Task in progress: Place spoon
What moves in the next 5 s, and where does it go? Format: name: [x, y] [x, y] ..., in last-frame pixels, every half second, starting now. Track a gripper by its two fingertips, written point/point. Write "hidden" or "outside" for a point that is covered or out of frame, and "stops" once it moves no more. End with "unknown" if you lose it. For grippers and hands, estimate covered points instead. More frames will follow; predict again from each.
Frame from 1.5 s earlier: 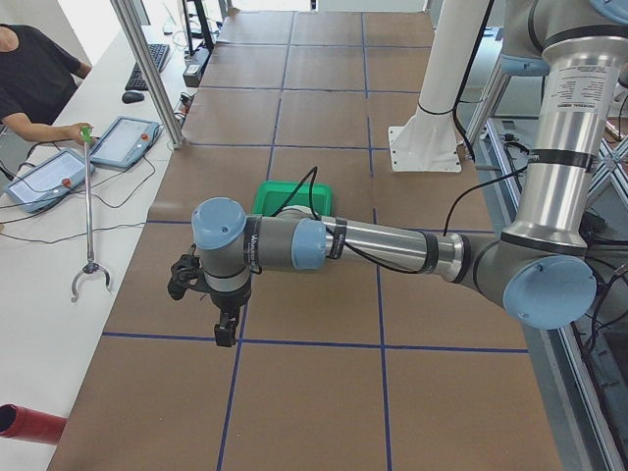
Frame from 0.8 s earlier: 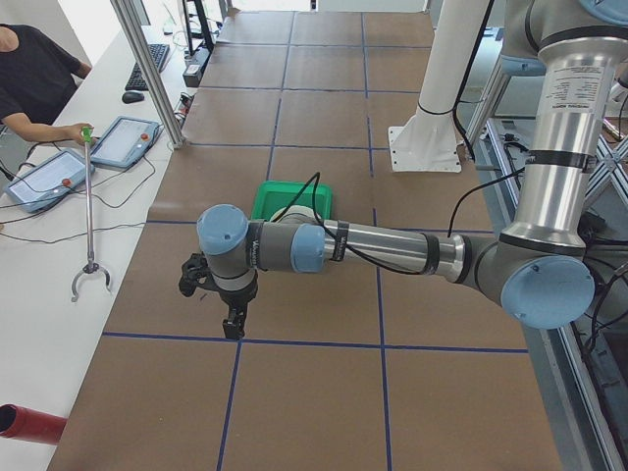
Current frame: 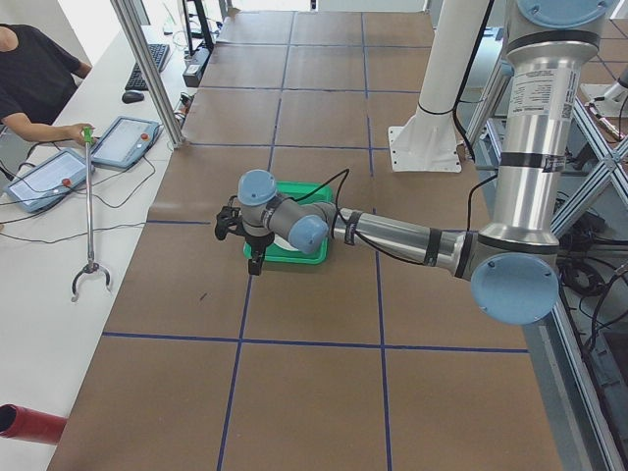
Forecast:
yellow plastic spoon: hidden hidden hidden [297, 222] [297, 222] [297, 222] [297, 219] [295, 212] [294, 206] [291, 202] [289, 199]
robot gripper: [254, 276]/[256, 272] [265, 259]/[267, 256] [276, 243]/[277, 239] [287, 227]/[288, 223] [291, 227]/[292, 223] [294, 228]/[295, 224] [296, 225]/[297, 222] [295, 218]/[296, 214] [294, 210]/[295, 207] [292, 206]/[293, 203] [291, 202]/[292, 199]

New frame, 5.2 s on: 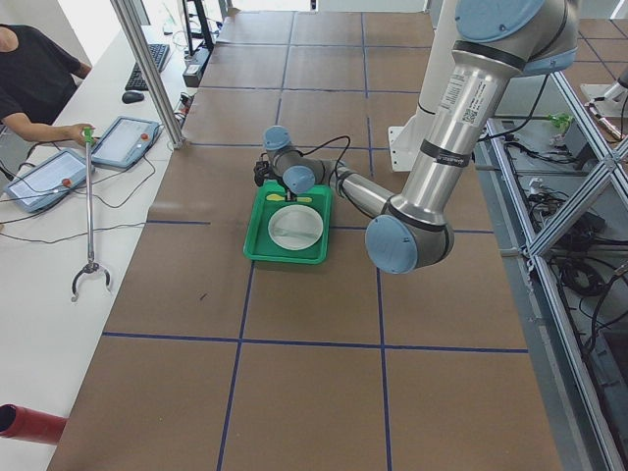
robot gripper: [290, 201]/[291, 198] [274, 216]/[275, 213] [257, 231]/[259, 227] [242, 255]/[244, 251] [230, 288]/[233, 283] [218, 321]/[221, 316] [236, 331]/[239, 326] [249, 341]/[252, 336] [258, 344]/[260, 339] [262, 341]/[264, 336] [260, 335]/[262, 330]

